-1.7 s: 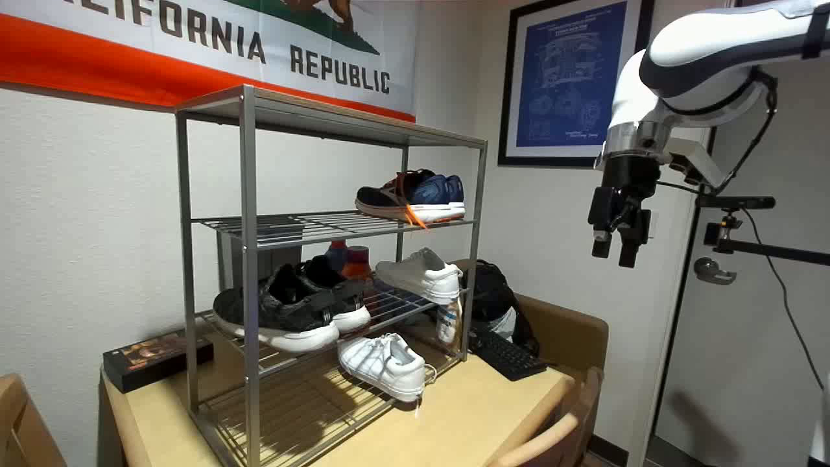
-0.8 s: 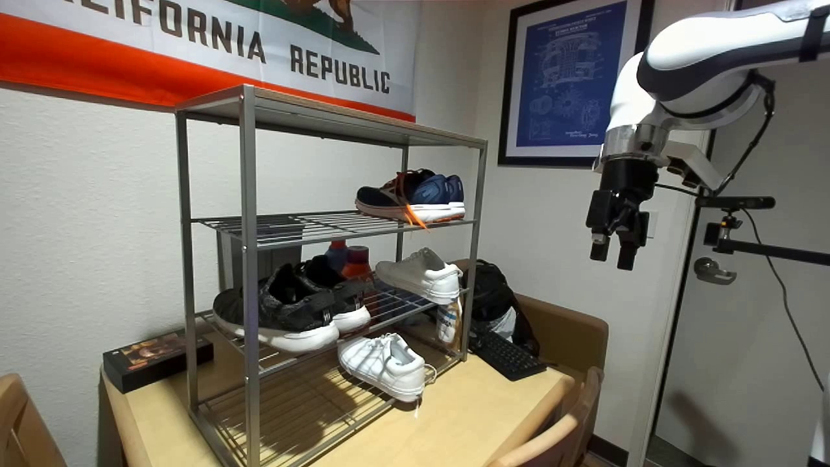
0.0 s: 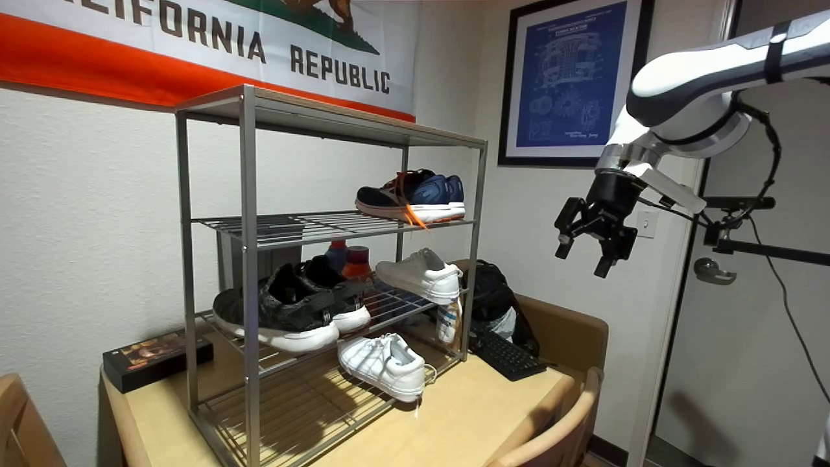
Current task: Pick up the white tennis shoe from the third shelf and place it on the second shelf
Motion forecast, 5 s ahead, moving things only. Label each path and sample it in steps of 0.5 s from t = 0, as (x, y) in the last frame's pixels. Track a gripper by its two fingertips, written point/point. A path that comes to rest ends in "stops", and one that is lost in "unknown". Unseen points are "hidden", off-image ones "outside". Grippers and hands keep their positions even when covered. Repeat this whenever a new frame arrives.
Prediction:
gripper: (595, 275)/(560, 257) (577, 281)/(540, 257) (543, 303)/(505, 275) (546, 330)/(505, 305) (521, 324)/(487, 297) (514, 344)/(484, 318) (504, 345)/(476, 318) (473, 363)/(446, 335) (473, 366)/(446, 338) (458, 368)/(434, 340) (443, 379)/(418, 352)

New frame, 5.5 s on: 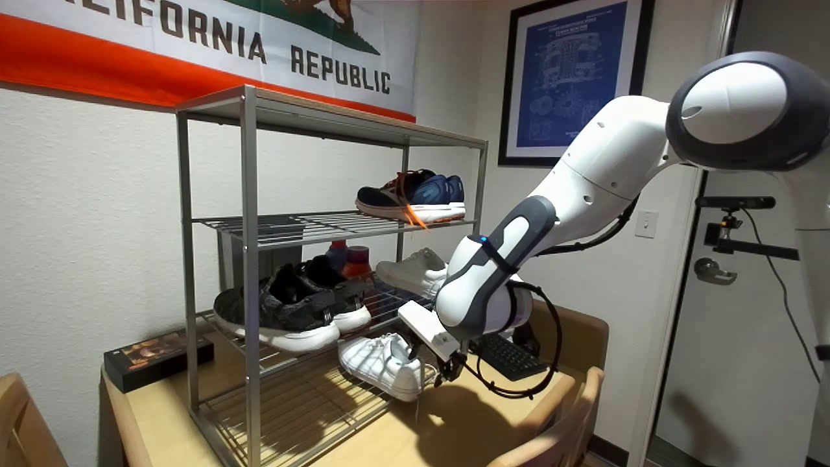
white lace-up tennis shoe: (383, 367) (383, 367) (383, 367) (383, 367) (383, 367) (383, 367) (383, 367) (389, 364) (395, 361) (409, 354) (433, 351)
gripper: (437, 383)/(413, 358) (426, 369)/(417, 358) (434, 376)/(416, 355) (428, 372)/(415, 356) (426, 373)/(413, 358) (429, 385)/(405, 359) (428, 384)/(412, 367) (420, 379)/(416, 375) (422, 380)/(419, 377) (439, 378)/(436, 375) (467, 370)/(463, 367)

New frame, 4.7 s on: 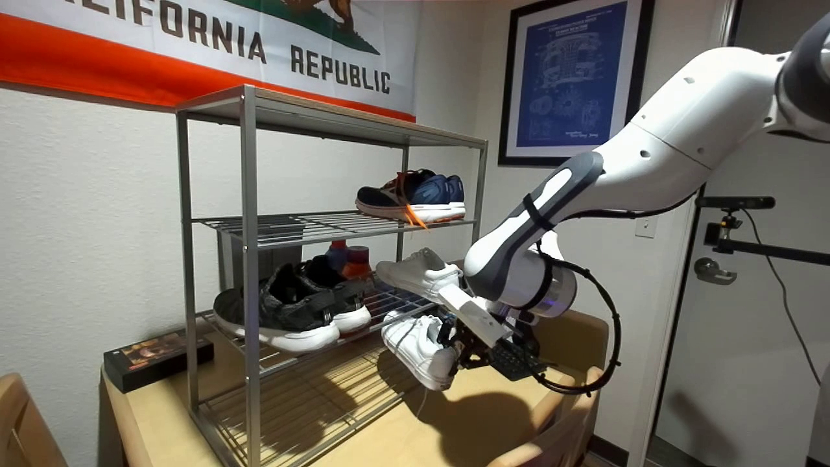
white lace-up tennis shoe: (420, 349) (443, 354) (459, 365) (458, 355) (462, 367) (465, 380) (469, 367) (479, 352) (489, 346) (491, 331) (492, 318)
gripper: (452, 373)/(448, 370) (480, 376)/(476, 373) (506, 386)/(501, 383) (510, 373)/(505, 370) (518, 381)/(513, 379) (527, 396)/(521, 394) (528, 378)/(523, 376) (540, 363)/(535, 361) (552, 355)/(547, 354) (556, 339)/(552, 338) (558, 327)/(554, 325)

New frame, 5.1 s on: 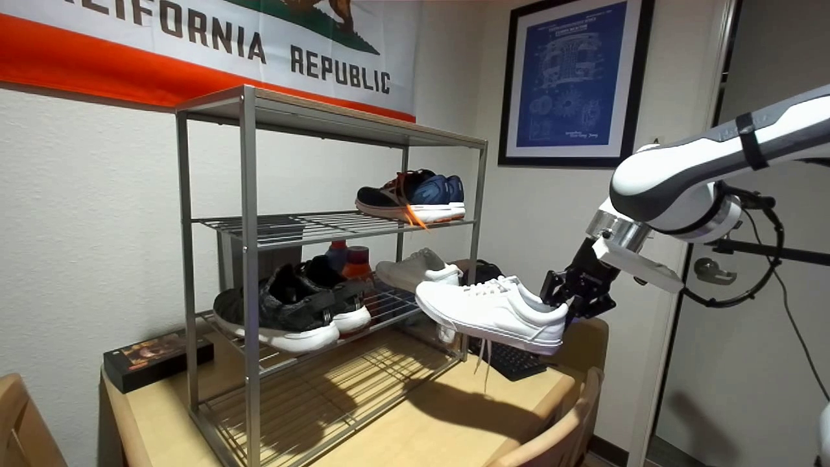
white lace-up tennis shoe: (492, 315) (447, 298) (441, 301) (438, 305) (441, 296) (443, 282) (439, 282) (435, 281) (431, 279) (427, 275) (421, 270)
gripper: (559, 328)/(554, 326) (515, 324)/(510, 320) (497, 322)/(492, 318) (498, 344)/(493, 341) (498, 330)/(494, 326) (495, 310)/(491, 306) (485, 310)/(481, 306) (472, 303)/(469, 299) (470, 304)/(466, 301) (467, 295)/(463, 292) (453, 281)/(450, 279)

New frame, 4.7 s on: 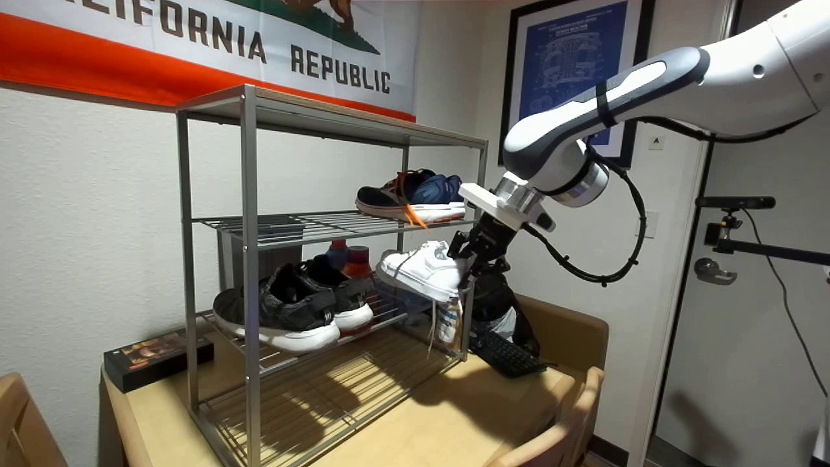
white lace-up tennis shoe: (424, 271) (418, 270) (411, 278) (406, 279) (405, 278) (402, 285) stops
gripper: (460, 287)/(457, 284) (448, 280)/(445, 278) (442, 296)/(439, 294) (440, 296)/(437, 294) (440, 294)/(437, 292) (433, 307)/(430, 304) (430, 306)/(427, 304) (430, 306)/(427, 303) (427, 299)/(424, 297) stops

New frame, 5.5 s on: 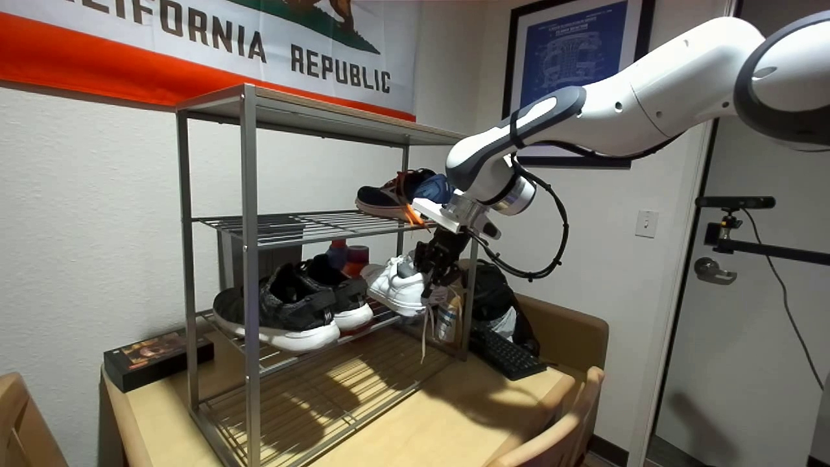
gripper: (424, 297)/(415, 290) (434, 291)/(413, 273) (458, 306)/(432, 282) (482, 307)/(455, 278) (496, 296)/(469, 266) (501, 314)/(471, 283) (486, 320)/(467, 300) (458, 315)/(457, 313) (443, 311)/(443, 310) (439, 308)/(438, 308) (427, 303)/(426, 303)

